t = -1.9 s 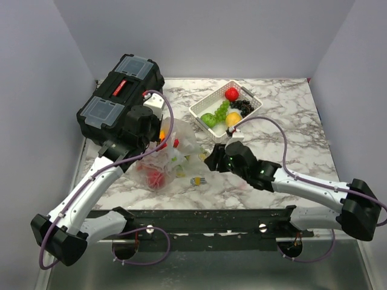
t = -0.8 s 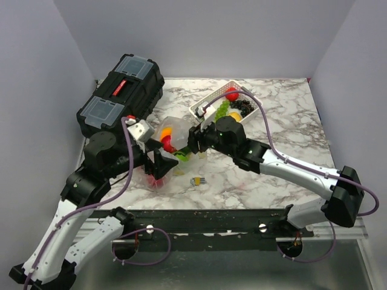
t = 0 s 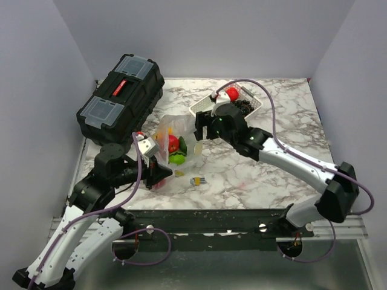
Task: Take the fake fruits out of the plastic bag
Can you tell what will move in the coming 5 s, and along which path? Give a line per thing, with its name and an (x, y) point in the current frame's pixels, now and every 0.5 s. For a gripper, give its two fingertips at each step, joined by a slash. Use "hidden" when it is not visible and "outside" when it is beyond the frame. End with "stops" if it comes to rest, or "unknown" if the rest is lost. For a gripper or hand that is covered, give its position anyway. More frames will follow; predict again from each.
clear plastic bag: (173, 150) (172, 151) (169, 152) (167, 153) (164, 156) (165, 155) (169, 154) (172, 152) stops
green striped toy watermelon: (177, 159) (178, 158) (177, 157) hidden hidden hidden (178, 150) (204, 135) (217, 114) hidden hidden
dark green avocado: (182, 145) (181, 145) hidden hidden hidden hidden hidden (190, 142) stops
robot's left gripper: (172, 171)/(173, 171) (175, 170)/(175, 171) (174, 172)/(174, 172) (175, 174)/(176, 174) (175, 176)/(176, 176) (175, 175)/(176, 175) (167, 166)/(167, 166) (162, 164)/(163, 165) stops
robot's right gripper: (193, 128)/(211, 123) (188, 168)/(195, 154) (174, 157)/(183, 151) (170, 159)/(182, 150) (170, 167)/(183, 156) (170, 163)/(182, 155) (173, 158)/(184, 152) (198, 140)/(211, 135) (219, 117)/(234, 119) (211, 120)/(226, 121) (211, 122)/(230, 122)

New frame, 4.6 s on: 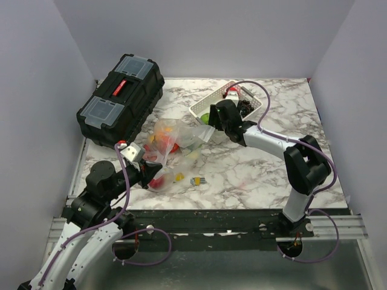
clear plastic bag: (173, 152) (173, 152) (173, 152) (170, 153) (168, 153) (166, 153) (165, 153) (165, 153) stops
cluster of small red berries: (157, 181) (157, 181) (157, 181) (157, 181) (157, 181) (157, 180) (158, 180) (156, 179) (154, 179) (152, 178) (154, 169)
robot's left gripper: (162, 164)/(162, 165) (164, 165)/(164, 165) (166, 166)/(166, 166) (168, 167)/(168, 167) (168, 163)/(168, 164) (170, 159)/(170, 160) (171, 164)/(172, 164) (170, 165)/(170, 165) (162, 159)/(163, 159) (158, 158)/(158, 158) (157, 177)/(158, 178)
robot's right gripper: (211, 121)/(227, 121) (212, 123)/(232, 123) (216, 144)/(233, 142) (185, 166)/(193, 159) (167, 152)/(174, 147) (161, 158)/(172, 150) (155, 160)/(166, 156) (157, 151)/(158, 151) (165, 140)/(165, 140) (169, 145)/(170, 144) (155, 152)/(167, 142)

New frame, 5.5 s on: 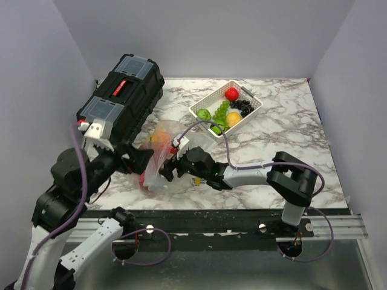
clear plastic bag: (171, 154) (166, 157) (161, 164) (165, 160) (167, 159) (168, 159) (169, 161) (168, 165) stops
smooth red apple: (171, 149) (170, 149) (169, 152) (167, 152) (171, 154) (173, 154) (174, 154) (174, 156) (171, 156) hidden hidden
orange-yellow fruit: (159, 138) (162, 138) hidden (166, 143) (168, 143) (169, 142) (170, 142) (168, 142) (167, 142) (164, 137) (163, 136)
cluster of small red berries: (146, 178) (144, 178) (143, 178) (143, 179) (145, 181) (145, 181) hidden (159, 171) stops
robot's left gripper: (132, 144)/(153, 150) (151, 141)/(172, 146) (161, 143)/(161, 143) (161, 138)/(162, 139) (165, 140)/(165, 140) (146, 145)/(167, 153) (159, 180)/(163, 181) (154, 189)/(154, 189) (153, 188)/(153, 188) stops
robot's right gripper: (159, 171)/(172, 158) (171, 176)/(180, 166) (156, 201)/(164, 186) (159, 197)/(171, 180) (162, 185)/(177, 169) (162, 192)/(177, 175) (163, 194)/(177, 178) (168, 181)/(180, 167) (160, 169)/(171, 160) (161, 156)/(177, 145) (164, 152)/(176, 144)

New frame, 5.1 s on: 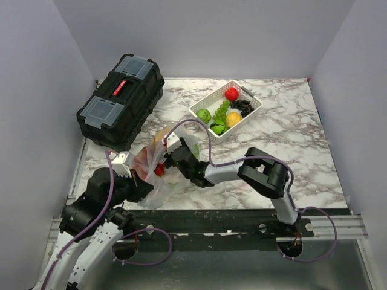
smooth red apple: hidden (173, 149) (182, 148) (200, 119) (218, 105) (222, 106) (217, 109) stops
robot's left gripper: (153, 186)/(153, 186) (154, 179)/(155, 179) (153, 175)/(154, 175) (153, 174)/(153, 174) (152, 174)/(152, 174) (153, 174)/(153, 174) (153, 174)/(153, 174) (153, 174)/(153, 174) (154, 173)/(155, 173) (164, 176)/(164, 176) (162, 176)/(162, 176)
robot's right gripper: (164, 153)/(176, 145) (162, 163)/(173, 153) (175, 157)/(185, 146) (191, 122)/(206, 114) (231, 89)/(246, 90) (214, 104)/(226, 106) (213, 106)/(230, 108) (217, 115)/(233, 114) (207, 154)/(216, 145) (174, 170)/(180, 161) (171, 155)/(178, 151)

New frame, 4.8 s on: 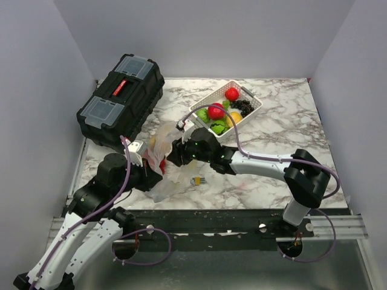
orange-yellow fruit: (157, 142) (158, 140) (159, 137) (160, 137) (163, 136) (164, 135) (162, 135) stops
robot's right gripper: (167, 158)/(174, 153) (169, 159)/(176, 155) (175, 152)/(186, 146) (180, 146)/(194, 138) (187, 148)/(201, 140) (185, 149)/(189, 147) (177, 151)/(181, 149) (173, 149)/(188, 141) (172, 147)/(185, 139) (172, 144)/(182, 138) (180, 141)/(181, 140)

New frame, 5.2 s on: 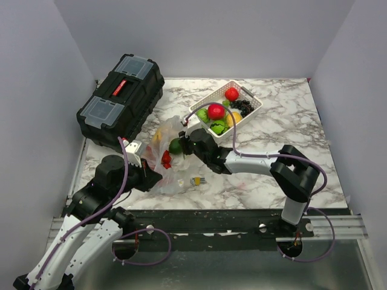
dark green avocado: (177, 146) hidden hidden hidden (178, 144) (178, 141) (209, 113) (232, 105) (232, 107) (236, 107) (236, 107)
robot's right gripper: (179, 141)/(184, 139) (169, 148)/(184, 139) (172, 143)/(181, 138) (175, 143)/(184, 137) (173, 147)/(182, 141) (178, 142)/(186, 136) (214, 109)/(225, 106) (229, 103)/(239, 104) (224, 105)/(240, 107) (226, 114)/(243, 115) (201, 144)/(211, 137)

